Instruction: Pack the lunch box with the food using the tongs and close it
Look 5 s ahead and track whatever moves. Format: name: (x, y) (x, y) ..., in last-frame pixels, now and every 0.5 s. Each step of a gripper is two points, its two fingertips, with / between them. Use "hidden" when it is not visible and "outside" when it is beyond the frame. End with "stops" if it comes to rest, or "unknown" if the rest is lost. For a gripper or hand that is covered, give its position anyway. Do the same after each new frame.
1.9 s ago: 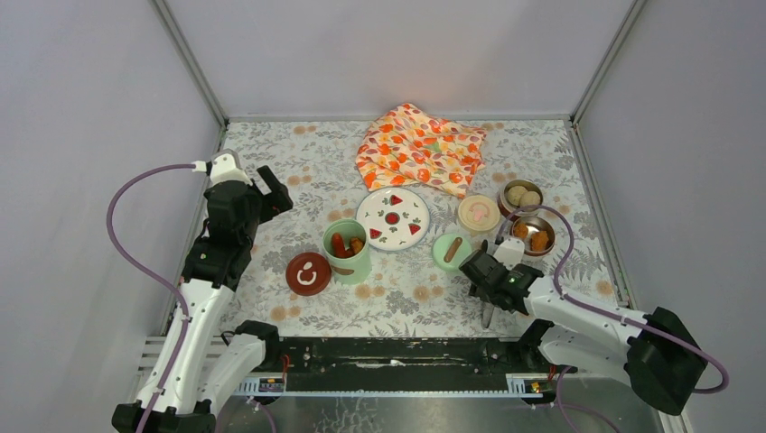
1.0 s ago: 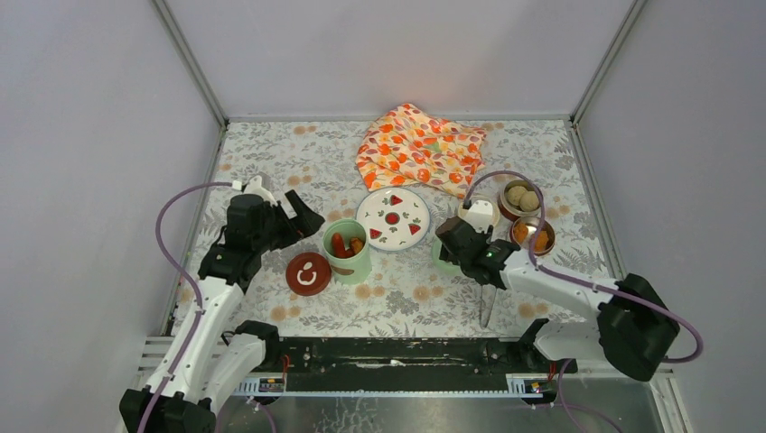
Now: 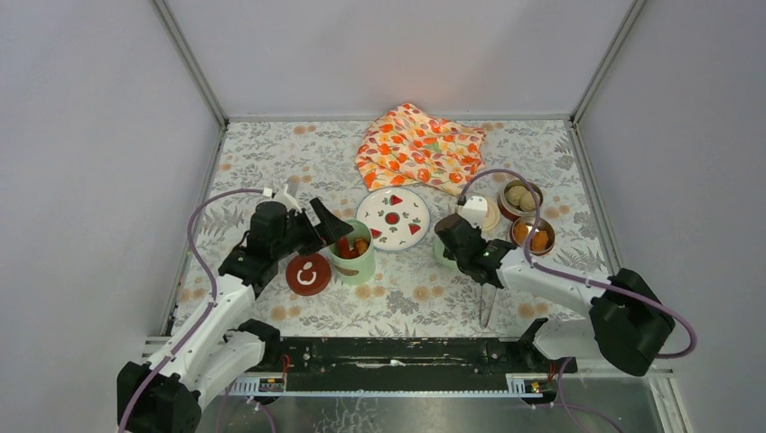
green lid with brown strap: (452, 249) (417, 243) (381, 238) (364, 239) stops
robot's left gripper: (331, 238)/(353, 227) (336, 240)/(359, 230) (310, 231)/(337, 220) (308, 236)/(335, 225) (313, 238)/(340, 228) (317, 241)/(344, 230) stops
robot's right gripper: (453, 241)/(453, 241) (431, 215)/(431, 215) (384, 219)/(384, 219) (362, 235)/(362, 235) stops

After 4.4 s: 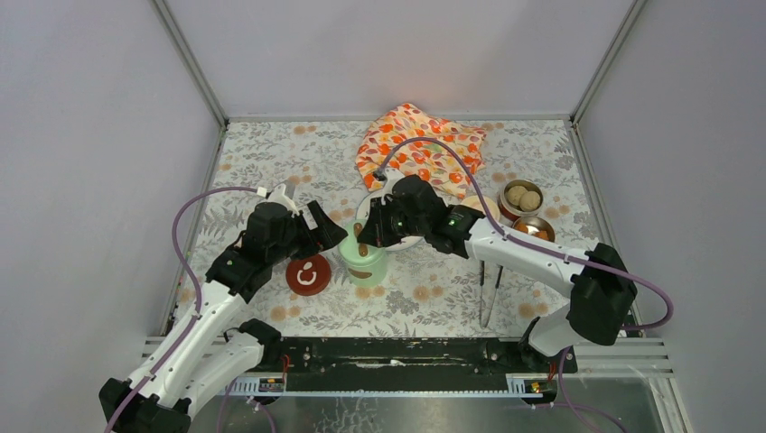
robot's left gripper: (321, 241)/(347, 232) (322, 241)/(347, 232) (322, 242)/(347, 232) (324, 242)/(348, 233) (326, 244)/(349, 236) (328, 246)/(351, 238) (332, 247)/(354, 238) stops
robot's right gripper: (360, 238)/(360, 238) (362, 235)/(362, 235) (362, 235)/(362, 235) (361, 236)/(361, 236) (360, 238)/(361, 238) (359, 235)/(368, 232) (363, 244)/(372, 239) (357, 248)/(366, 241) (355, 249)/(364, 241) (355, 251)/(364, 242) (370, 242)/(380, 234)

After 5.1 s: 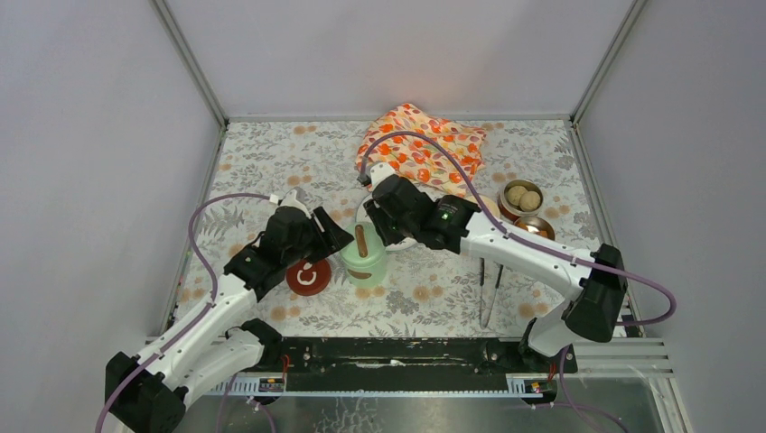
robot's left gripper: (336, 245)/(352, 237) (337, 244)/(353, 236) (339, 244)/(355, 237) (336, 244)/(353, 236) (326, 240)/(345, 232) (334, 236)/(350, 230) (340, 234)/(351, 230) (340, 236)/(355, 230) (326, 236)/(358, 228) (344, 244)/(381, 244) (346, 236)/(382, 235)
robot's right gripper: (378, 231)/(386, 225) (377, 233)/(381, 231) (378, 235)/(381, 233) (373, 229)/(378, 227) (372, 230)/(378, 226) (363, 222)/(368, 219) (361, 225)/(366, 222) (365, 224)/(372, 220) (390, 228)/(416, 215) (410, 234)/(443, 222) (414, 233)/(447, 222)

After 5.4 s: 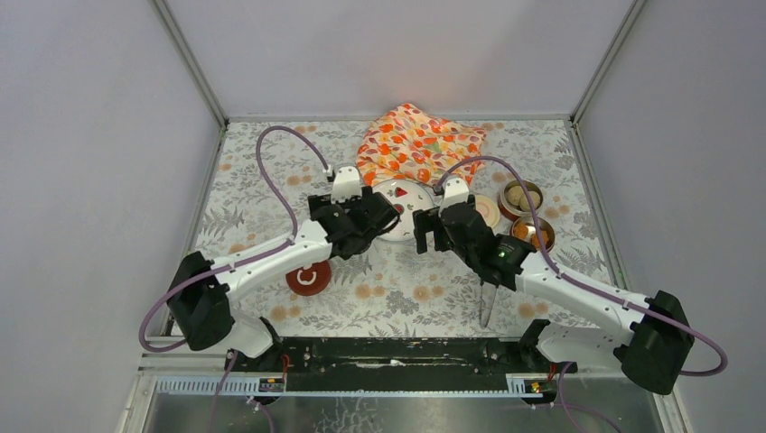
steel bowl with orange food: (533, 236) (533, 236) (532, 236) (531, 237) (527, 237) (517, 233) (503, 220) (440, 247) (406, 277) stops
robot's left gripper: (319, 219)/(353, 212) (291, 200)/(323, 192) (284, 186)/(321, 177) (264, 212)/(302, 206) stops
robot's right gripper: (416, 230)/(449, 220) (437, 224)/(470, 219) (482, 209)/(515, 216) (532, 232)/(551, 247) (529, 246)/(541, 258) (537, 253)/(537, 253) (532, 232)/(532, 232) (461, 248)/(461, 248) (426, 270)/(427, 270) (427, 243)/(441, 241) (489, 215)/(503, 220)

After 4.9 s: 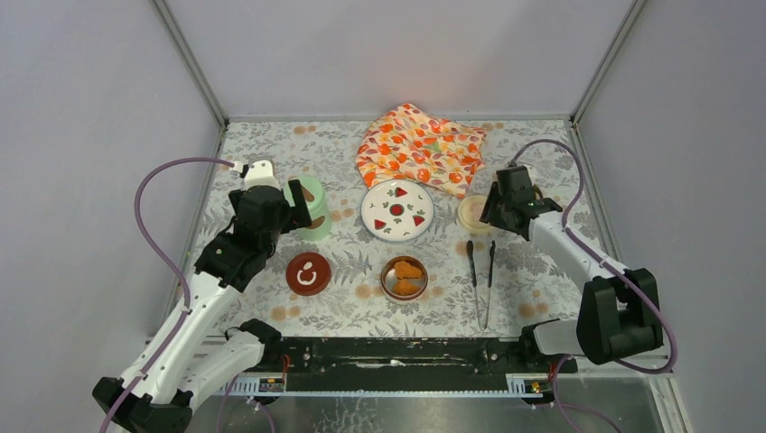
cream lid with pink tab: (478, 213) (478, 213) (476, 212) (470, 207) (452, 212) (413, 220) (412, 220) (412, 220) (413, 220) (414, 222) (412, 245)
robot's left gripper: (264, 210)/(301, 203) (267, 210)/(304, 204) (269, 210)/(306, 205) (295, 215)/(328, 209) (323, 231)/(353, 225) (349, 245)/(380, 241) (347, 249)/(377, 245) stops
robot's right gripper: (484, 217)/(498, 221) (494, 221)/(503, 226) (494, 220)/(495, 221) (488, 219)/(488, 219) (482, 212)/(482, 212) (452, 229)/(452, 229) (435, 225)/(449, 229) (426, 218)/(437, 224) (431, 220)/(434, 222) (433, 221)/(436, 223) (436, 235)/(439, 237)

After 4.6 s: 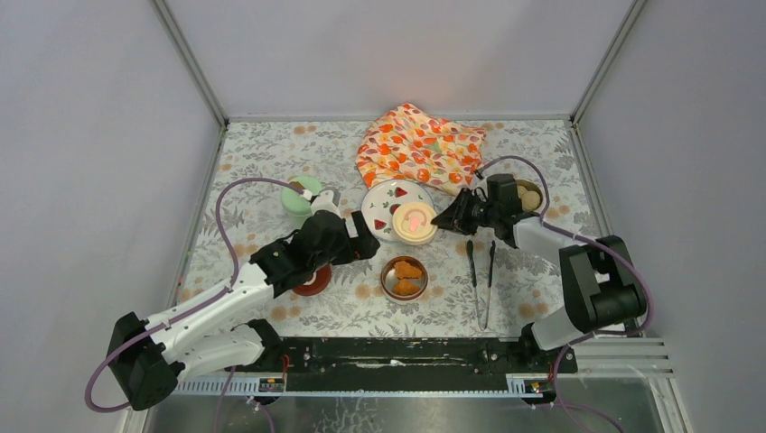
cream lid with pink tab: (414, 222) (412, 253) (410, 270) (408, 275) stops
robot's left gripper: (348, 248)/(378, 242) (355, 256)/(384, 250) (364, 263)/(393, 259) (369, 270)/(398, 266) (373, 271)/(399, 267) (376, 271)/(401, 267) stops
robot's right gripper: (434, 221)/(436, 223) (434, 245)/(437, 246) (429, 265)/(433, 266) (427, 268)/(430, 269) (425, 268)/(428, 269) (423, 269)/(426, 270) (424, 269)/(427, 269) (422, 270)/(426, 271) (425, 270)/(432, 271) (425, 278)/(434, 277) (419, 280)/(428, 278)

